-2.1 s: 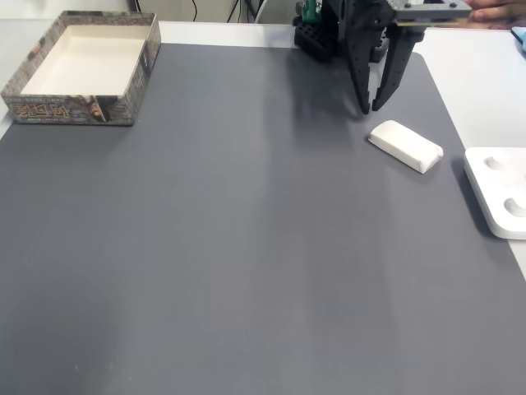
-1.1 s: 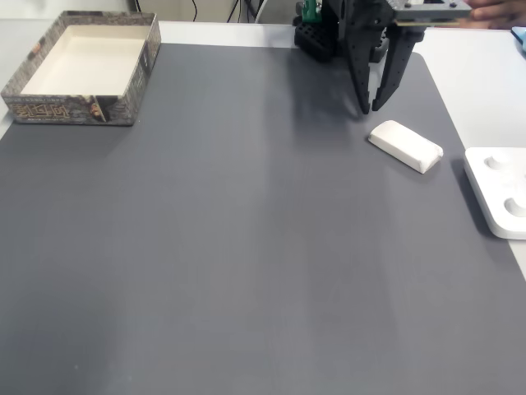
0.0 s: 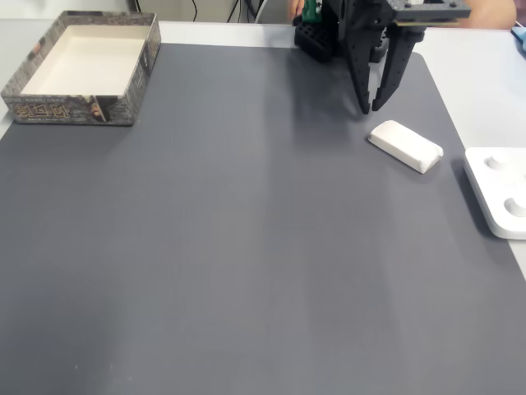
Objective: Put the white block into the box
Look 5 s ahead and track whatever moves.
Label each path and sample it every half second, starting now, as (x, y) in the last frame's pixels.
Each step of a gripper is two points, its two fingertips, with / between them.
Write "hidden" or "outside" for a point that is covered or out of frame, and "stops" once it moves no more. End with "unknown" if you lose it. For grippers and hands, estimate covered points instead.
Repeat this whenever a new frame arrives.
black robot gripper: (366, 114)/(375, 110) (365, 107)/(374, 104) (362, 97)/(372, 94) (368, 83)/(377, 80) (392, 96)/(402, 92) (396, 111)/(405, 107) (400, 127)/(408, 122) (400, 129)/(413, 119) (397, 130)/(419, 112) (391, 137)/(423, 107) (391, 149)/(423, 117)

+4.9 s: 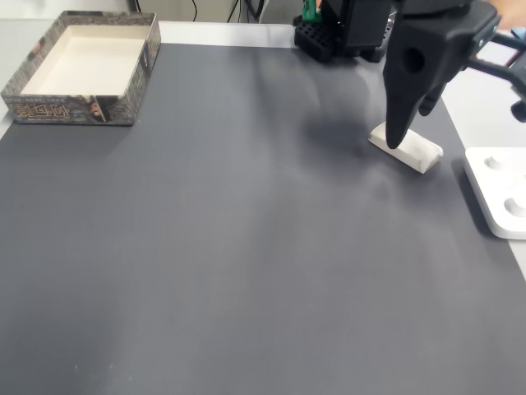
white block: (405, 146) (405, 146) (405, 146) (405, 146) (404, 149) (401, 147) (386, 117) (343, 83) (251, 43) hidden (84, 36)
black robot gripper: (392, 148)/(424, 115) (387, 153)/(417, 122) (386, 158)/(416, 128) (389, 163)/(418, 134) (391, 164)/(418, 138) (389, 159)/(415, 136) (374, 128)/(400, 105) (327, 91)/(357, 73) (229, 46)/(265, 38) outside (106, 44)/(67, 29)

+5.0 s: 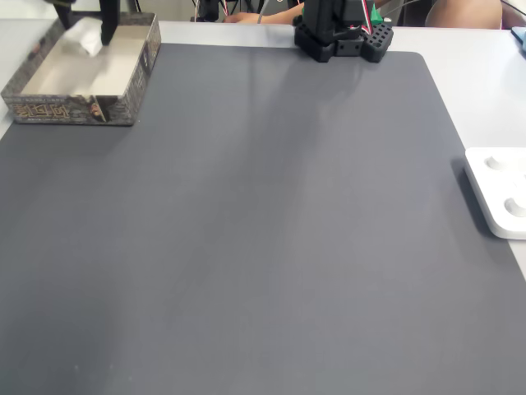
white block: (84, 36) (86, 44) (87, 49) (93, 58) (89, 62) (85, 72) stops
black robot gripper: (106, 44)/(67, 29) (107, 52)/(71, 38) (108, 56)/(71, 44) (111, 63)/(76, 55) (111, 60)/(71, 55) (101, 50)/(51, 42) (112, 24)/(69, 12) (194, 24)/(167, 15) (285, 52)/(276, 46) (376, 80)/(385, 77) (369, 98)/(378, 95)

